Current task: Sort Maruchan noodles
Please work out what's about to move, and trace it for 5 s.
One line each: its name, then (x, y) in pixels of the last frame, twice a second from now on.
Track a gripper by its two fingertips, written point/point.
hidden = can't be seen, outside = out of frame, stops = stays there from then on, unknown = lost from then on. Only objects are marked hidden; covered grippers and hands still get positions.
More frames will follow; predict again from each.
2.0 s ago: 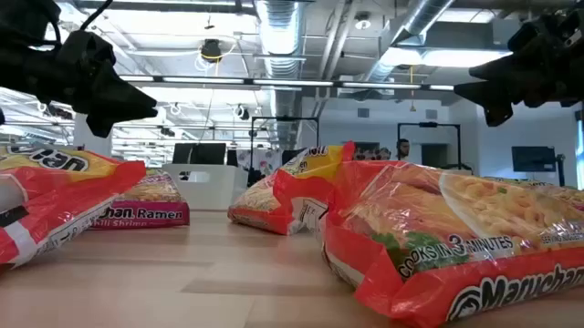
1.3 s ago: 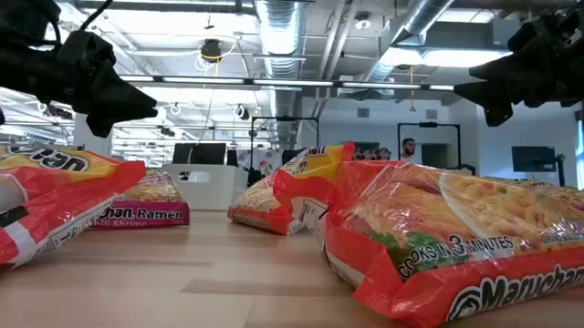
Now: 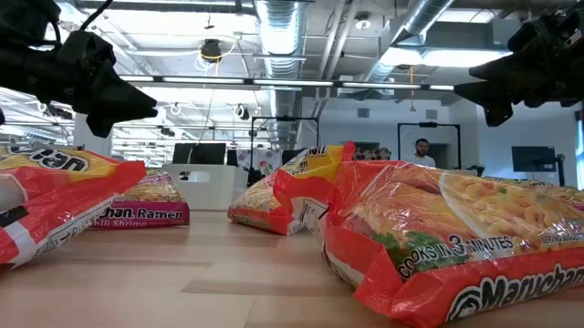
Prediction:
robot's left gripper: (156, 114)/(155, 106) (156, 114)/(155, 106) (156, 114)/(155, 106) (155, 115)/(155, 104) (155, 115)/(155, 105) (155, 115)/(155, 104) (156, 115)/(158, 104) (163, 80)/(162, 67) (158, 46)/(156, 32) (159, 14)/(157, 0) (178, 18)/(177, 4)
robot's right gripper: (468, 78)/(453, 96) (468, 78)/(453, 96) (468, 78)/(453, 96) (468, 78)/(453, 96) (465, 62)/(452, 86) outside/(470, 5) outside outside outside/(456, 12) (460, 35)/(462, 51) (470, 78)/(470, 92)

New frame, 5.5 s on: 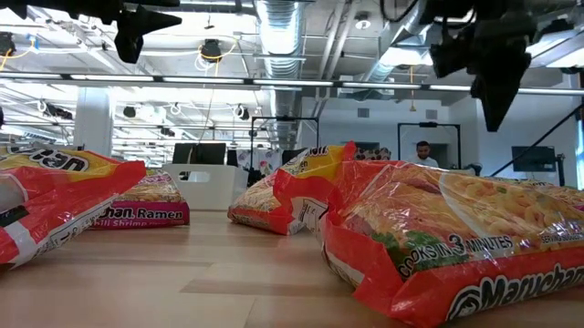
green and pink ramen packet: (537, 204) (537, 204) (537, 204) (538, 206) (538, 201) (533, 170) (491, 149) (440, 132) (404, 125) (408, 138) (411, 158)
robot's left gripper: (182, 22)/(181, 8) (181, 22)/(179, 8) (181, 22)/(179, 8) (180, 27)/(179, 13) (180, 29)/(179, 15) (180, 29)/(179, 15) (181, 30)/(179, 16) (181, 33)/(181, 21) (179, 45)/(181, 36) (176, 49)/(180, 41) (175, 50)/(179, 42)
robot's right gripper: (496, 125)/(493, 135) (508, 150)/(499, 159) (506, 179)/(496, 185) (508, 189)/(502, 193) (511, 179)/(511, 179) (505, 130)/(505, 130) (457, 95)/(457, 95) (418, 92)/(418, 92) (396, 103)/(396, 103) (400, 125)/(400, 124) (403, 138)/(403, 138)

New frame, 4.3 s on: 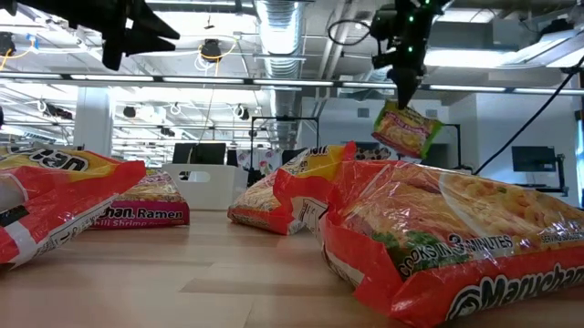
green and pink ramen packet: (406, 130) (410, 151) (413, 166) (413, 170) (412, 172) (412, 173) (412, 173) (413, 174) (413, 176) hidden hidden
robot's right gripper: (401, 113)/(401, 113) (401, 135)/(401, 135) (405, 148)/(405, 148) (405, 152)/(405, 151) (404, 151)/(403, 148) (373, 138)/(376, 139) (377, 153)/(379, 155) (381, 165)/(384, 165) (387, 166)/(391, 165) (392, 177)/(396, 175) (390, 168)/(393, 165)

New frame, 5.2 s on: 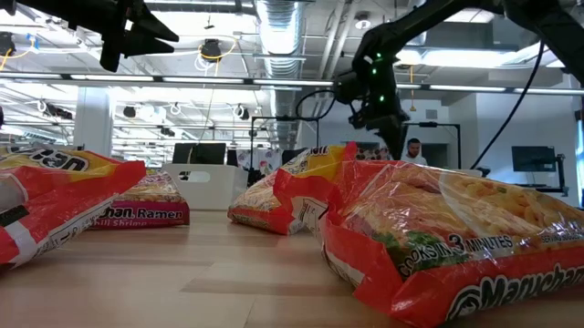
robot's left gripper: (176, 50)/(180, 42) (176, 50)/(180, 42) (174, 51)/(179, 43) (174, 51)/(179, 43) (174, 51)/(178, 44) (174, 51)/(178, 44) (174, 51)/(178, 44) (173, 51)/(178, 44) (174, 51)/(178, 44) (171, 69)/(176, 61) (183, 63)/(186, 45)
robot's right gripper: (406, 158)/(409, 156) (424, 154)/(427, 154) (425, 173)/(426, 173) (422, 182)/(423, 182) (419, 181)/(420, 181) (399, 182)/(400, 182) (407, 194)/(408, 194) (409, 186)/(410, 186) (396, 143)/(397, 144) (381, 106)/(389, 110) (367, 75)/(377, 88)

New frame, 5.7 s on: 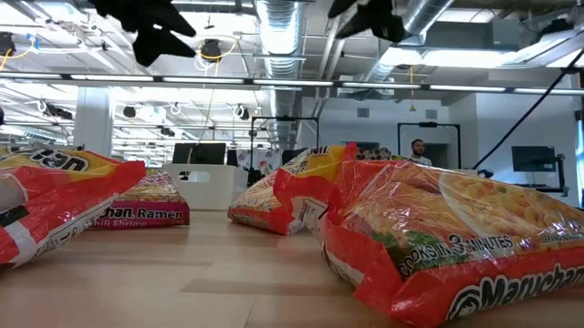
orange chicken ramen packet: (44, 202) (44, 202) (44, 202) (44, 202) (44, 202) (44, 199) (44, 191) (44, 183) (71, 164) (140, 126) (208, 89)
robot's left gripper: (193, 51)/(192, 33) (135, 39)/(123, 3) (84, 81)/(61, 42) (85, 112)/(59, 67) (43, 165)/(1, 118) (30, 181)/outside (6, 188)/outside (5, 168)/outside (34, 140)/(34, 140) (155, 78)/(155, 78) (211, 58)/(211, 58)
robot's right gripper: (330, 13)/(339, 35) (328, 2)/(336, 25) (329, 3)/(336, 25) (329, 4)/(335, 25) (329, 4)/(335, 25) (330, 4)/(335, 25) (330, 4)/(335, 25) (329, 4)/(335, 25) (328, 0)/(334, 22) outside outside/(326, 0)

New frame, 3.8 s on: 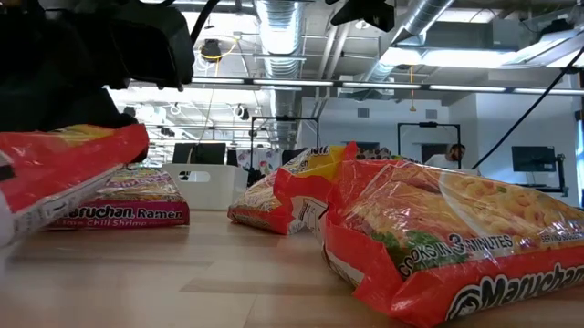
orange chicken ramen packet: (44, 179) (112, 141) (181, 104) (232, 86) (257, 79) (264, 78) (266, 81) (267, 85) (269, 89) (306, 116) (323, 126)
robot's left gripper: outside (117, 97)/(117, 97) (193, 65)/(193, 65) (230, 64)/(230, 64) (253, 54)/(253, 54) (255, 59)/(255, 59) (256, 57)/(256, 57) (258, 57)/(258, 56) (260, 47)/(262, 35) (252, 34)/(256, 23) (249, 44)/(254, 35)
robot's right gripper: (329, 4)/(335, 25) outside/(328, 4) outside outside outside/(295, 19) (277, 26)/(281, 45) (265, 48)/(271, 65) (267, 62)/(268, 62) (282, 76)/(282, 77) (310, 96)/(311, 97) (323, 114)/(323, 114)

